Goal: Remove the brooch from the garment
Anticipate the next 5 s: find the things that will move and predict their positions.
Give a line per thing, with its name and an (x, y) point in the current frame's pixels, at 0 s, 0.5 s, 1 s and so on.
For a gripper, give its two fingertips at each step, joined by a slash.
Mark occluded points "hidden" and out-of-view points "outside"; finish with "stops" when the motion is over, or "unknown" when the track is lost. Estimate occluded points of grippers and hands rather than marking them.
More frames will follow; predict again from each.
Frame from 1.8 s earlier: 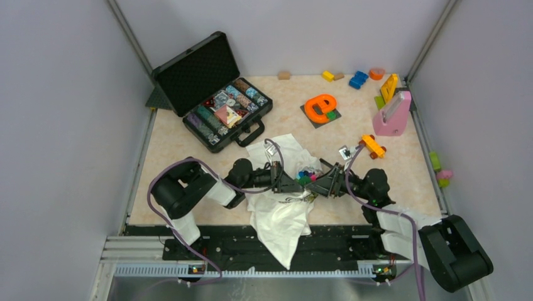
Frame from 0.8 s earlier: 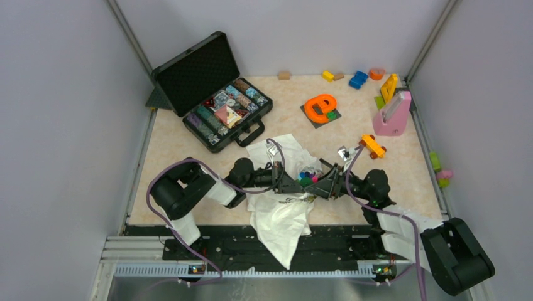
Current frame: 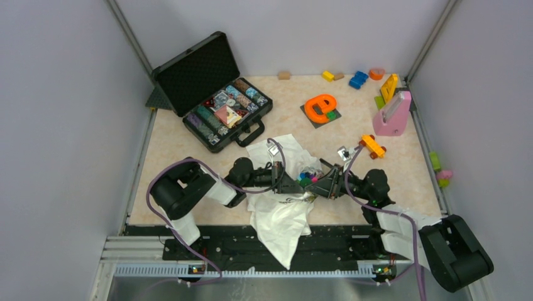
robot's right gripper: (304, 187)/(305, 186) (303, 189)/(304, 188) (303, 189)/(304, 188) (302, 189)/(306, 185) (304, 181)/(307, 179) (306, 176)/(310, 174) (306, 178)/(309, 176) (306, 178)/(308, 177) (307, 178)/(308, 177) (305, 182)/(307, 179) (305, 184)/(306, 182)

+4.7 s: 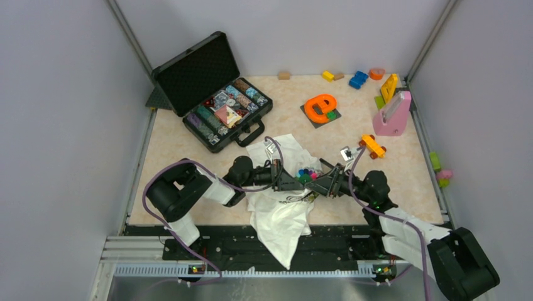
robot's right gripper: (305, 184)/(306, 182) (305, 184)/(305, 183) (303, 186)/(305, 184) (304, 190)/(307, 185) (304, 193)/(306, 190) (304, 191)/(304, 191) (303, 192)/(303, 192) (302, 194)/(302, 193) (301, 196)/(307, 189) (308, 183)/(313, 177) (305, 182)/(308, 177)

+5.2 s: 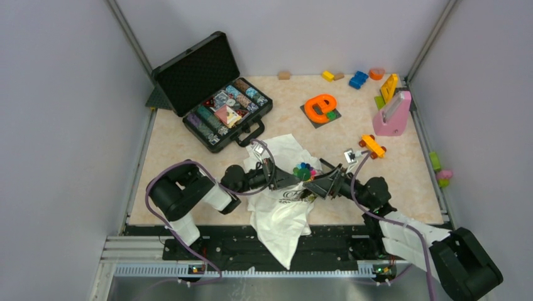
multicolored pom-pom brooch: (305, 172) (300, 160) (298, 154) (297, 153) (297, 155) (297, 157) (298, 162) (299, 166) stops
robot's left gripper: (300, 179)/(300, 179) (297, 168)/(297, 168) (296, 160)/(296, 160) (296, 160)/(296, 160) (297, 161)/(297, 161) (289, 169)/(290, 170) (289, 159)/(290, 162) (294, 161)/(294, 161) (293, 162)/(293, 162) (294, 165)/(294, 165) (294, 166)/(294, 166)
robot's right gripper: (304, 182)/(307, 179) (298, 170)/(300, 167) (296, 160)/(297, 159) (296, 160)/(297, 159) (297, 160)/(298, 160) (298, 162)/(299, 161) (297, 169)/(297, 168) (297, 172)/(297, 171) stops

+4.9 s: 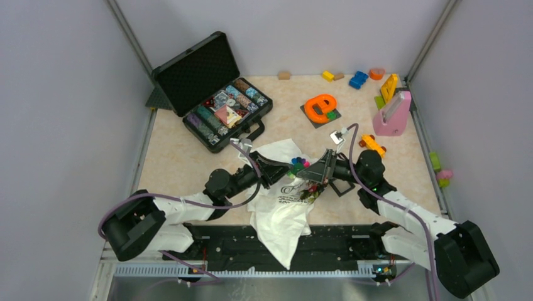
multicolored pom-pom brooch: (299, 168) (301, 169) (303, 171) (299, 173) (293, 174) (292, 175) (292, 175) (291, 177) (292, 181) stops
robot's left gripper: (294, 167)/(294, 167) (294, 168)/(294, 168) (297, 170)/(297, 170) (299, 178)/(299, 178) (286, 171)/(286, 171) (288, 172)/(288, 172) (288, 173)/(288, 173) (290, 177)/(290, 178) (284, 176)/(292, 179) (290, 183)/(290, 183) (291, 177)/(291, 177)
robot's right gripper: (296, 173)/(297, 173) (296, 174)/(297, 174) (299, 174)/(300, 174) (300, 165)/(305, 165) (302, 169)/(305, 167) (294, 181)/(295, 180) (293, 180)/(293, 180) (294, 179)/(294, 179) (294, 175)/(294, 175) (298, 176)/(301, 174) (295, 176)/(302, 174)

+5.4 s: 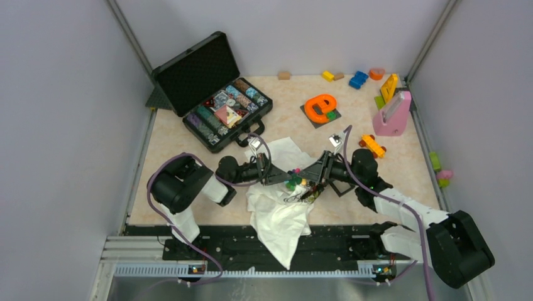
multicolored pom-pom brooch: (296, 180) (296, 179) (296, 179) (296, 179) (296, 179) (297, 179) (297, 178) (297, 177) (297, 174) (298, 171) (299, 169)

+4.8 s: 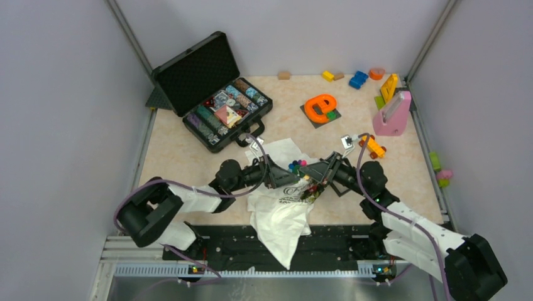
multicolored pom-pom brooch: (298, 170) (299, 168) (300, 167) (301, 167) (302, 167) (301, 167) (299, 168) (297, 172) (296, 175) (297, 180) (296, 183)
robot's left gripper: (295, 175)/(299, 176) (294, 171)/(299, 173) (297, 171)/(297, 171) (296, 171)/(299, 172) (286, 175)/(293, 178) (294, 184)/(297, 187) (294, 184)/(294, 184) (291, 183)/(291, 183) (290, 185)/(290, 185) (294, 190)/(294, 190) (293, 194)/(293, 194)
robot's right gripper: (300, 167)/(300, 167) (300, 165)/(301, 165) (301, 164)/(302, 164) (303, 166)/(304, 165) (305, 165)/(306, 165) (304, 164)/(305, 164) (300, 167)/(301, 165) (298, 172)/(299, 170) (297, 175)/(298, 173) (297, 183)/(299, 180) (298, 187)/(299, 187)

